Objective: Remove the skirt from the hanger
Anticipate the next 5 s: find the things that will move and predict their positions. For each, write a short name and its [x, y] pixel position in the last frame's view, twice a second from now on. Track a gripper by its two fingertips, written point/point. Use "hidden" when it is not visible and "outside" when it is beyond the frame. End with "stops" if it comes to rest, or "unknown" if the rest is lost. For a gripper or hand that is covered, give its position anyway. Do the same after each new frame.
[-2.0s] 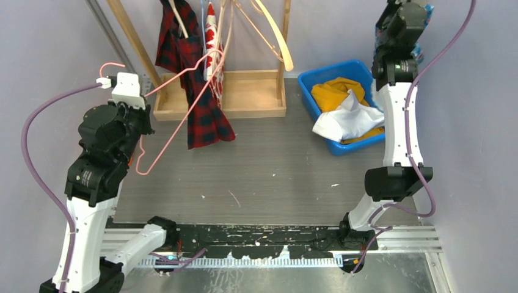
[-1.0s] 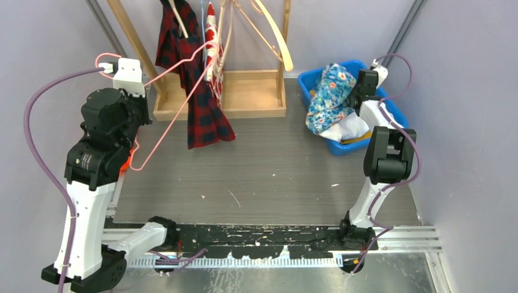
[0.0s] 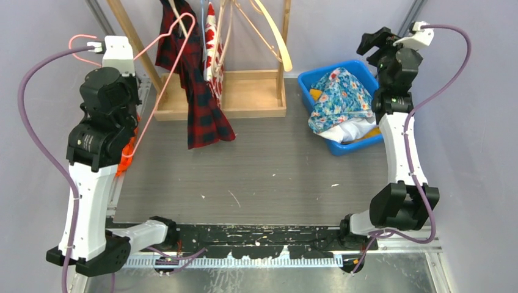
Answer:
pink wire hanger: [139, 79] [132, 68] [124, 58] [117, 49] [126, 35] [140, 26] [150, 23] [157, 20] stops
robot's left gripper: [120, 81]/[120, 81] [98, 71]/[98, 71] [106, 54]/[106, 54] [97, 53]/[97, 53] [105, 24]/[105, 24] [115, 15]/[115, 15] [127, 18]/[127, 18] [135, 19]/[135, 19] [142, 15]/[142, 15] [144, 16]/[144, 16] [148, 13]/[148, 13]
robot's right gripper: [365, 35]/[385, 45] [360, 25]/[378, 34] [360, 10]/[376, 18] [358, 10]/[373, 20] [358, 4]/[373, 14] [358, 2]/[373, 11] outside/[379, 9] [370, 4]/[383, 14] [375, 3]/[387, 14] stops

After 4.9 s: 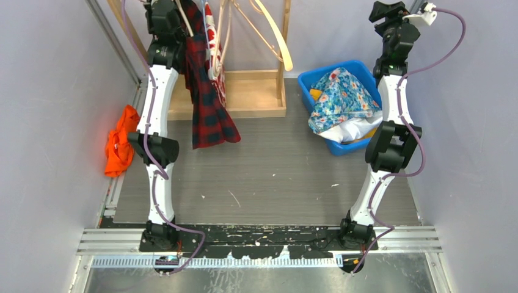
pink wire hanger: [162, 20] [159, 21] [158, 23] [157, 26] [152, 27] [147, 29] [148, 38] [149, 46] [146, 62] [144, 79] [137, 84]
thin wooden hanger: [221, 36] [221, 36] [221, 36] [221, 36] [221, 36] [221, 36] [222, 36] [223, 36] [224, 36] [226, 35] [233, 32]
robot's left gripper: [148, 14]/[148, 14] [142, 6]/[142, 6] [138, 7]/[138, 7] [148, 18]/[148, 18] [148, 17]/[148, 17] [137, 19]/[137, 19] [146, 30]/[146, 30] [143, 46]/[143, 46] [139, 67]/[139, 67] [134, 79]/[134, 79] [123, 83]/[123, 83]
robot's right gripper: [376, 3]/[387, 13] [376, 3]/[387, 13] [376, 3]/[387, 13] [374, 5]/[384, 14] [357, 11]/[362, 14] [349, 5]/[355, 8] [351, 4]/[357, 7] [335, 26]/[340, 30] [297, 57]/[297, 57] [261, 104]/[261, 104] [257, 96]/[257, 96]

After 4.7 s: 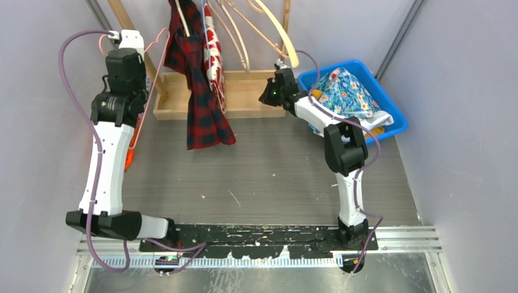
pink wire hanger: [138, 82] [137, 86] [136, 90] [138, 91] [140, 92] [142, 94] [146, 91] [154, 51] [142, 23] [156, 20] [160, 20]
broad pale wooden hanger: [267, 28] [269, 25] [271, 23] [273, 26] [274, 30] [274, 34] [277, 37] [282, 29] [257, 39] [262, 40] [262, 39]
robot's left gripper: [128, 81]/[128, 81] [124, 85]/[124, 85] [128, 91]/[128, 91] [129, 92]/[129, 92] [130, 93]/[130, 93] [126, 94]/[126, 94] [135, 88]/[135, 88] [143, 51]/[143, 51] [125, 35]/[125, 35] [137, 21]/[137, 21] [144, 17]/[144, 17]
robot's right gripper: [260, 100]/[260, 100] [257, 96]/[257, 96] [256, 100]/[256, 100] [255, 103]/[255, 103] [260, 112]/[260, 112] [264, 118]/[264, 118] [270, 126]/[270, 126] [298, 69]/[298, 69] [306, 67]/[306, 67] [316, 65]/[316, 65] [319, 63]/[320, 63]

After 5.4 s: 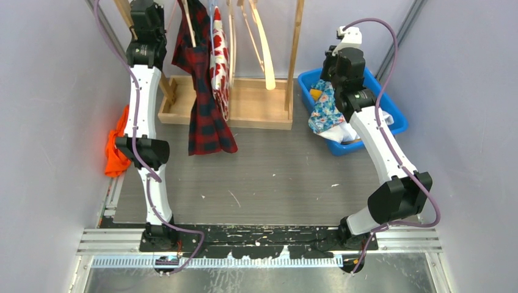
pink wire hanger: [162, 20] [162, 20] [152, 34] [153, 36] [162, 36] [164, 36] hidden hidden hidden hidden [151, 20]
red plaid skirt: [202, 82] [202, 82] [202, 82] [202, 82] [202, 82] [203, 79] [200, 74] [190, 73] [180, 77] [174, 89] [166, 119]
wooden hanger: [189, 19] [189, 19] [189, 19] [189, 19] [189, 19] [187, 20] [181, 19] [175, 16] [167, 19] [163, 35] [156, 71]
broad pale wooden hanger: [260, 40] [259, 40] [258, 40] [255, 40] [256, 40] [255, 40] [256, 40] [254, 40] [254, 40] [249, 40] [249, 42]
robot's left gripper: [146, 15]/[150, 15] [140, 14]/[156, 14] [117, 14]/[144, 14] [149, 18]/[170, 16] [172, 15]/[197, 10] [177, 13]/[198, 11] [178, 11]/[178, 11] [174, 8]/[174, 8] [165, 1]/[166, 1] [162, 23]/[162, 23] [166, 64]/[166, 64]
robot's right gripper: [325, 62]/[326, 62] [324, 61]/[328, 61] [320, 63]/[326, 63] [315, 68]/[325, 68] [315, 65]/[334, 67] [319, 65]/[338, 66] [320, 64]/[338, 66] [320, 64]/[337, 66] [319, 64]/[335, 66] [317, 63]/[332, 65] [303, 61]/[318, 61]

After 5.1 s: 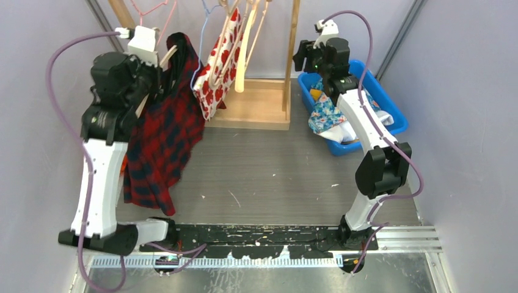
pink wire hanger: [151, 20] [133, 24] [116, 28] [112, 33] stops
red plaid skirt: [163, 127] [158, 132] [153, 136] [165, 142] [174, 146] [177, 151] [176, 157] [192, 155] [202, 147] [210, 140] [204, 144]
wooden hanger: [155, 81] [144, 94] [134, 108] [150, 114] [161, 116] [166, 122] [167, 131] [171, 131] [183, 122] [193, 114] [184, 122]
wooden clothes rack: [216, 66] [204, 69] [191, 72] stops
white garment with red flowers: [217, 66] [209, 69] [201, 72] [194, 56] [190, 51] [188, 51] [188, 55] [191, 66] [191, 66] [191, 65] [187, 69]
broad pale wooden hanger: [249, 42] [228, 46] [207, 49] [215, 49] [216, 48] [214, 47] [214, 47] [217, 47] [221, 44] [224, 42] [216, 45]
thin wooden hanger: [227, 45] [211, 47] [195, 48] [202, 49] [205, 48] [205, 47] [202, 47] [190, 50] [191, 50] stops
robot's left gripper: [158, 68]/[159, 68] [138, 90]/[138, 90] [133, 99]/[134, 99] [160, 104]/[160, 104] [176, 106]/[176, 106] [175, 114]/[175, 114] [173, 131]/[173, 131] [173, 135]/[174, 136] [181, 124]/[182, 124] [199, 118]/[199, 118] [195, 126]/[195, 126]
robot's right gripper: [292, 58]/[307, 56] [246, 77]/[263, 69] [278, 70]/[283, 68] [249, 97]/[258, 90] [223, 92]/[240, 77] [213, 83]/[231, 68] [220, 88]/[222, 86] [243, 76]/[243, 76] [251, 66]/[251, 66] [256, 63]/[257, 62] [249, 62]/[250, 62]

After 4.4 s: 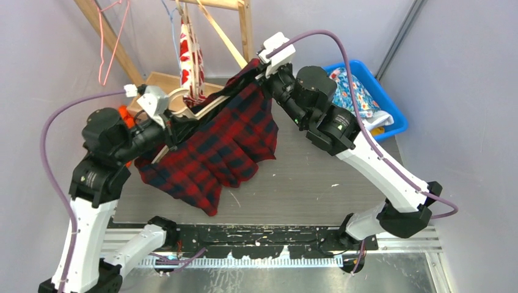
red plaid skirt: [210, 139] [205, 143] [197, 149] [197, 148] [202, 143] [199, 146] [189, 148] [206, 137] [242, 125] [305, 108] [335, 81]
wooden hanger: [194, 113] [185, 121] [173, 132] [171, 131] [179, 122] [177, 123] [179, 114] [173, 80] [154, 50] [117, 68] [116, 83]
white garment with red flowers: [191, 65] [187, 69] [187, 70] [187, 69] [185, 69] [190, 68] [186, 69] [187, 69] [189, 70] [186, 74] [189, 74]
broad pale wooden hanger: [225, 42] [217, 45] [210, 48] [212, 47] [216, 46] [215, 46] [215, 46] [203, 47] [191, 49] stops
thin wooden hanger: [193, 50] [194, 50] [193, 50] [192, 50] [193, 50] [191, 50] [192, 50] [187, 49] [180, 49] [176, 50] [172, 50]
robot's left gripper: [197, 117]/[197, 118] [198, 125]/[198, 125] [173, 134]/[174, 135] [170, 134]/[170, 134] [194, 123]/[194, 123] [173, 128]/[174, 128] [163, 127]/[163, 127] [171, 75]/[171, 75] [164, 26]/[164, 26] [110, 66]/[110, 66] [113, 83]/[114, 83]
robot's right gripper: [256, 63]/[257, 63] [251, 62]/[252, 61] [239, 67]/[240, 67] [233, 66]/[234, 65] [249, 59]/[249, 59] [242, 59]/[242, 59] [238, 62]/[238, 62] [270, 62]/[271, 62] [279, 70]/[280, 70] outside outside

